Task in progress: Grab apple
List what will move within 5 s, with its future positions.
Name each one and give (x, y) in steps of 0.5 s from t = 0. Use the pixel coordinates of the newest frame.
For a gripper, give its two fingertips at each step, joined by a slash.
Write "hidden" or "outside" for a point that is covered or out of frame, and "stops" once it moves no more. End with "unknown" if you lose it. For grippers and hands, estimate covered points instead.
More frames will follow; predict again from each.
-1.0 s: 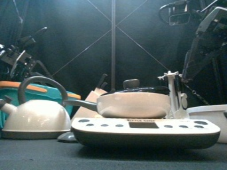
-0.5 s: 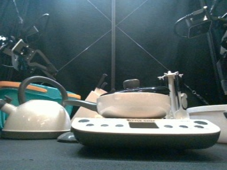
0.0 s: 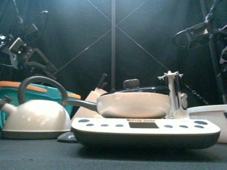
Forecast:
white plastic bowl: (212, 124) (212, 124) (215, 124) (216, 124) (216, 124) (216, 124) (218, 119) (222, 123) stops
left gripper: (57, 71)/(56, 79) (57, 71)/(56, 79) (57, 71)/(55, 79) (57, 71)/(55, 79) (56, 72)/(55, 78) (56, 72)/(54, 77) (55, 73)/(53, 77) stops
right gripper: (224, 106)/(226, 107) (215, 114)/(225, 113) (213, 121)/(224, 120) (211, 116)/(222, 116) outside outside outside outside outside outside outside

